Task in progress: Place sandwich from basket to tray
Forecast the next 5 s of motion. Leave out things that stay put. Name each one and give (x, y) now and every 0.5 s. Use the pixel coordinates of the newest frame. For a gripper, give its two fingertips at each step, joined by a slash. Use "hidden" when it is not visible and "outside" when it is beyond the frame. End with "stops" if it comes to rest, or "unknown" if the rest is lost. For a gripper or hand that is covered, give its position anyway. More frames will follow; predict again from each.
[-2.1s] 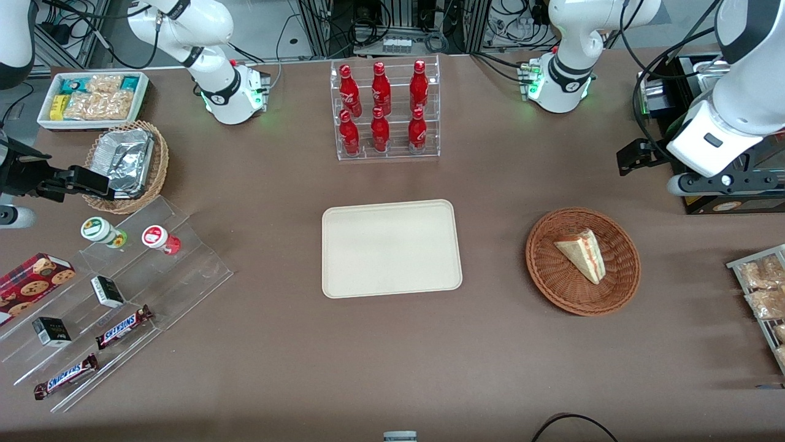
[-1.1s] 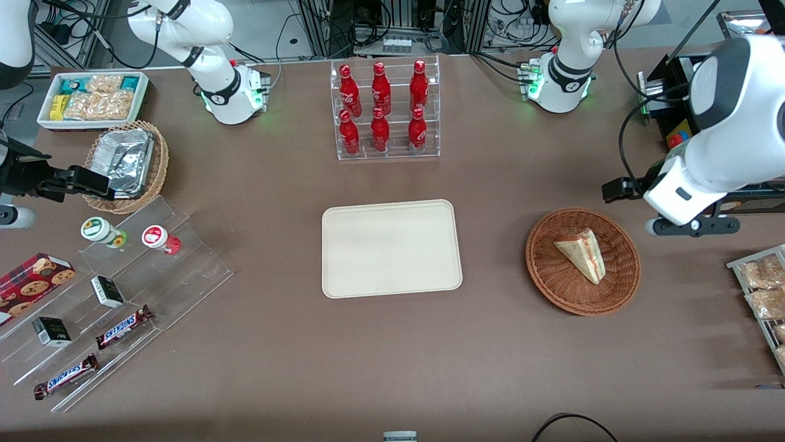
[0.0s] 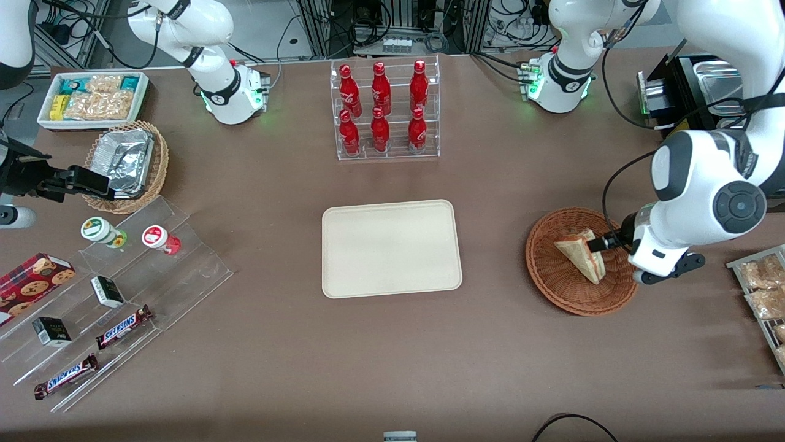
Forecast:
triangular sandwich: (583, 254) (583, 254) (583, 255) (583, 257) (583, 257) (581, 255) (574, 254) (530, 255) (483, 255) (442, 252) (407, 250)
gripper: (593, 245)/(628, 232) (584, 258)/(611, 238) (578, 256)/(602, 235) (573, 255)/(597, 235) (571, 254)/(589, 239) (576, 247)/(582, 242) (573, 245)/(578, 242) (529, 242)/(534, 240) (478, 239)/(483, 238) (440, 237)/(446, 236) (403, 238)/(408, 238)

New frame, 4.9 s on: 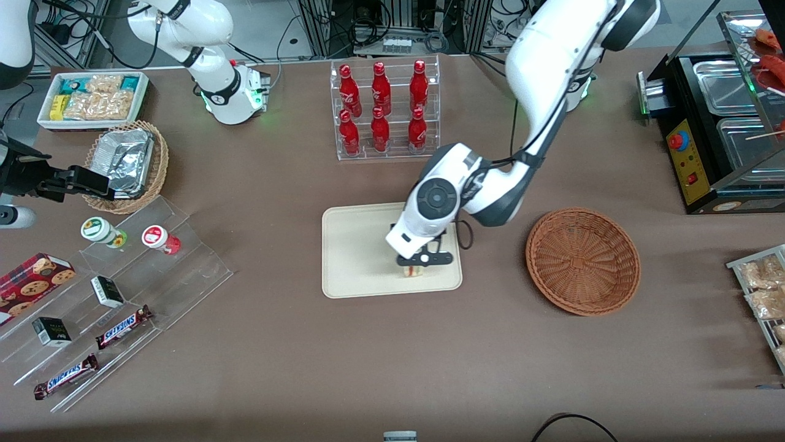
triangular sandwich: (412, 250) (396, 249) stops
gripper: (412, 236)/(417, 236) (392, 237)/(397, 237) (392, 231)/(397, 231) (393, 231)/(399, 230) (394, 230)/(399, 229) (386, 232)/(408, 229) (376, 232)/(410, 227) (380, 227)/(418, 222) (427, 239)/(468, 238) (504, 252)/(547, 252) (553, 247)/(597, 248)

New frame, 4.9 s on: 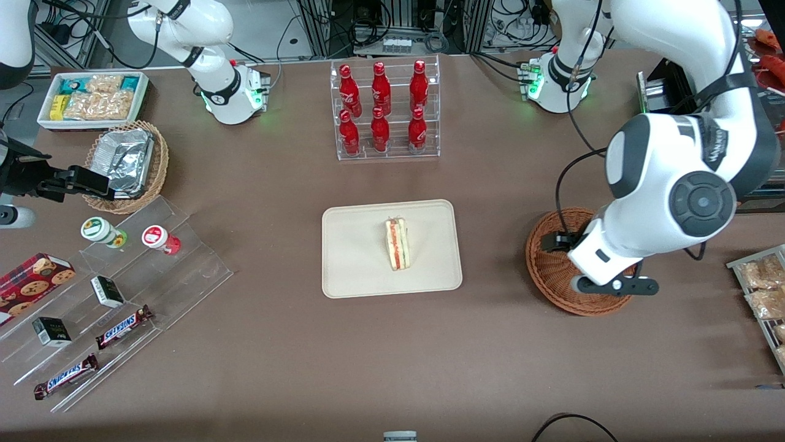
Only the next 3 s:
gripper: (550, 249)/(594, 250) (557, 243)/(602, 243) (574, 238)/(618, 237) (599, 234)/(642, 232) (615, 224)/(659, 224) (626, 212)/(670, 212) (639, 176)/(686, 175)

